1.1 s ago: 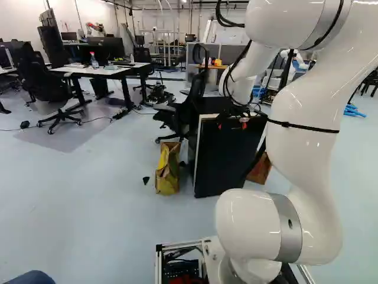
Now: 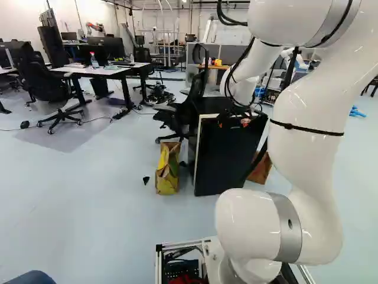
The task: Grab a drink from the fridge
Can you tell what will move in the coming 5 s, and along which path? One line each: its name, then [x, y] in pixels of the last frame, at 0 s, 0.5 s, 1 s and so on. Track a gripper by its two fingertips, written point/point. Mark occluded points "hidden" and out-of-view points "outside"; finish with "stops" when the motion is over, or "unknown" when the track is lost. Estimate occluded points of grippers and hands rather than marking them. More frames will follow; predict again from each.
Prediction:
robot's right gripper: [221, 127]/[243, 126] [222, 123]/[245, 123] [223, 112]/[245, 112] [223, 103]/[244, 103] [224, 97]/[245, 97] [226, 95]/[246, 95] [226, 99]/[245, 99] [227, 101]/[245, 101] [227, 100]/[245, 102] [228, 100]/[243, 102] [232, 99]/[239, 100]

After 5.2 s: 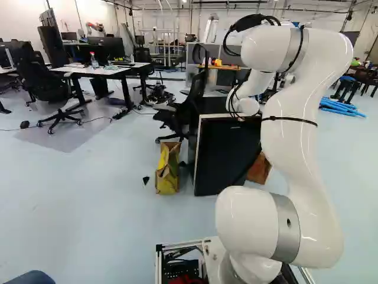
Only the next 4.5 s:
robot's right gripper: [232, 98]/[240, 98] [233, 94]/[241, 94] [232, 94]/[239, 94] [228, 94]/[236, 95] [222, 96]/[230, 97] [214, 102]/[223, 102] [208, 111]/[217, 111] [204, 120]/[214, 119] [203, 126]/[212, 126] [202, 128]/[212, 128]

